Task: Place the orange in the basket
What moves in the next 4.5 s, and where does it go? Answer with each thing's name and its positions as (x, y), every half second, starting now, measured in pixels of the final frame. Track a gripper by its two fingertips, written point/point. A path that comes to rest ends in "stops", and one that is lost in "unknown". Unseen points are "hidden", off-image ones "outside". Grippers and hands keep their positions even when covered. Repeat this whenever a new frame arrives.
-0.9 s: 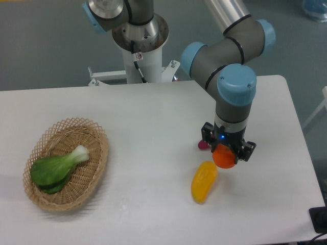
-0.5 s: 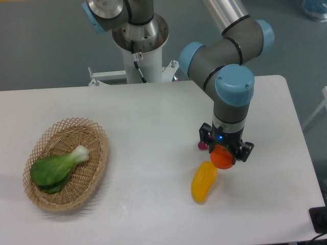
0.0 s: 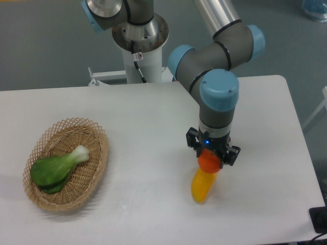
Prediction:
orange: (210, 161) (184, 169) (150, 181) (112, 189) (82, 186) (52, 183) (50, 187) (52, 192) stops
gripper: (219, 165)/(201, 156) (197, 170)/(180, 163) (162, 184)/(145, 176) (111, 197)/(93, 185) (74, 193)/(58, 179) (56, 187)/(39, 171) (54, 192)/(34, 172) (94, 199)/(68, 182) (191, 192)/(161, 180) (251, 170)/(221, 157)

